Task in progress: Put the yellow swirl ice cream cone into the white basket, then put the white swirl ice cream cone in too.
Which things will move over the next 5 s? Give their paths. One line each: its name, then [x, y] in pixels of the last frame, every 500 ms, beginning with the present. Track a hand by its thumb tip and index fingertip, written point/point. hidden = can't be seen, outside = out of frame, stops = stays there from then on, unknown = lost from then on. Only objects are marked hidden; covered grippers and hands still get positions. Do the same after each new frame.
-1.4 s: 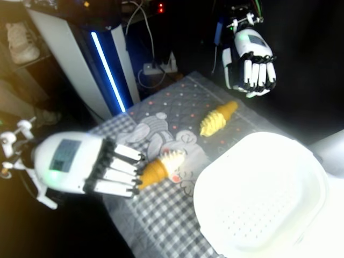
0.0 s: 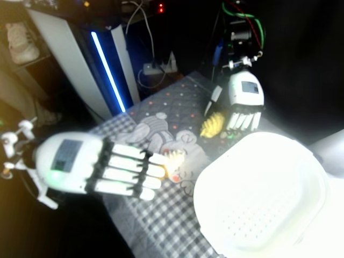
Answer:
yellow swirl ice cream cone: [219, 119] [229, 105] [265, 145] [255, 178] [241, 175] [248, 177] [251, 178] [252, 178] [252, 178] [252, 178] hidden
white swirl ice cream cone: [160, 169] [160, 169] [160, 169] [160, 169] [160, 169] [160, 169] [160, 169] [160, 168] [175, 161] [232, 152] [228, 181]
left robot hand: [124, 153]/[167, 160] [125, 153]/[168, 159] [132, 156]/[171, 164] [138, 150]/[179, 150] [159, 123]/[198, 116] [162, 144]/[191, 146] [165, 157]/[189, 163] [158, 159]/[182, 170] [170, 152]/[198, 166] [222, 135]/[265, 154] [202, 115]/[282, 124]
right robot hand: [205, 116]/[224, 135] [212, 102]/[234, 122] [241, 140]/[281, 157] [235, 149]/[279, 183] [232, 104]/[276, 124] [221, 94]/[258, 108] [216, 89]/[250, 101] [215, 88]/[246, 99] [215, 87]/[242, 98] [213, 86]/[239, 98] [214, 80]/[241, 89]

